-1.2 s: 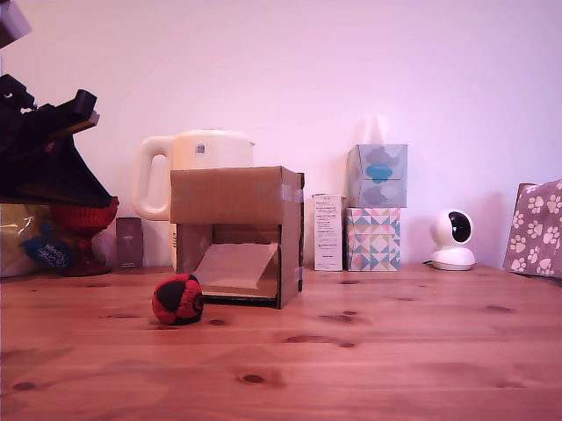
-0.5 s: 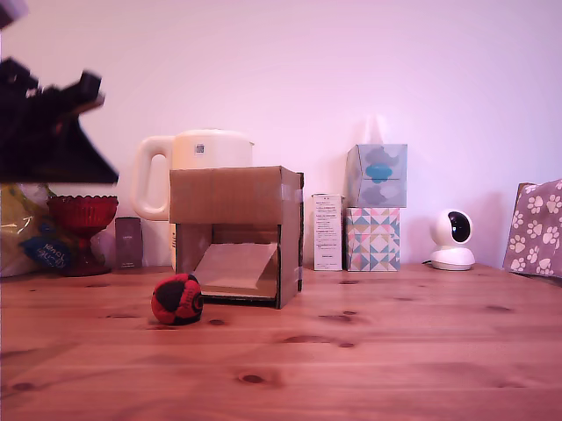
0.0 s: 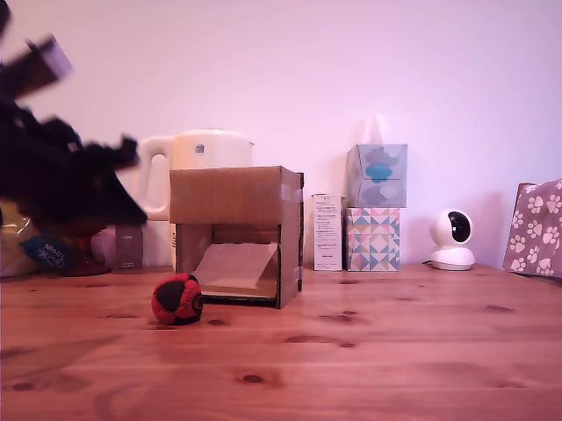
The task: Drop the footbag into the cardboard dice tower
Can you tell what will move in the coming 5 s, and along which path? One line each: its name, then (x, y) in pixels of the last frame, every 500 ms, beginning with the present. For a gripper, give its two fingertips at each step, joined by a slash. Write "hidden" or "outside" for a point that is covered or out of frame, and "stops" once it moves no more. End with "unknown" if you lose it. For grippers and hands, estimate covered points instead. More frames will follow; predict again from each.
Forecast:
red and black footbag: (177, 300) (177, 300) (177, 300) (175, 302) (173, 303) (173, 236) (174, 124) (205, 132) (235, 141) (240, 201) (227, 295)
black robot gripper: (142, 225)/(147, 218) (140, 234)/(175, 229) (140, 247)/(198, 242) (151, 275)/(197, 262) (162, 303)/(195, 281) (166, 245)/(192, 223) (165, 129)/(186, 112) (196, 136)/(217, 123) (227, 143)/(248, 133) (233, 148)/(259, 141) (222, 153)/(257, 146)

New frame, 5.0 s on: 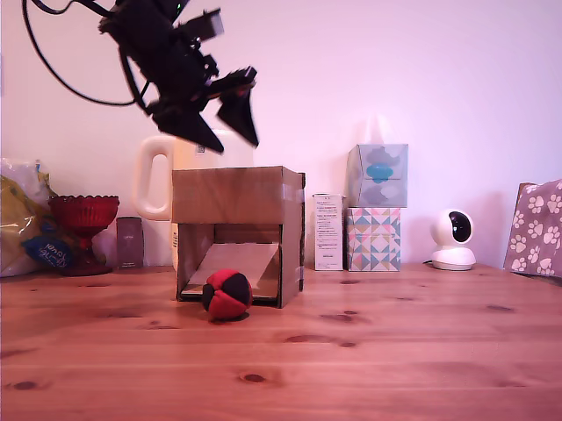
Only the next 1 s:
black robot gripper: (222, 153)/(257, 146) (209, 156)/(225, 150) (188, 153)/(191, 146)

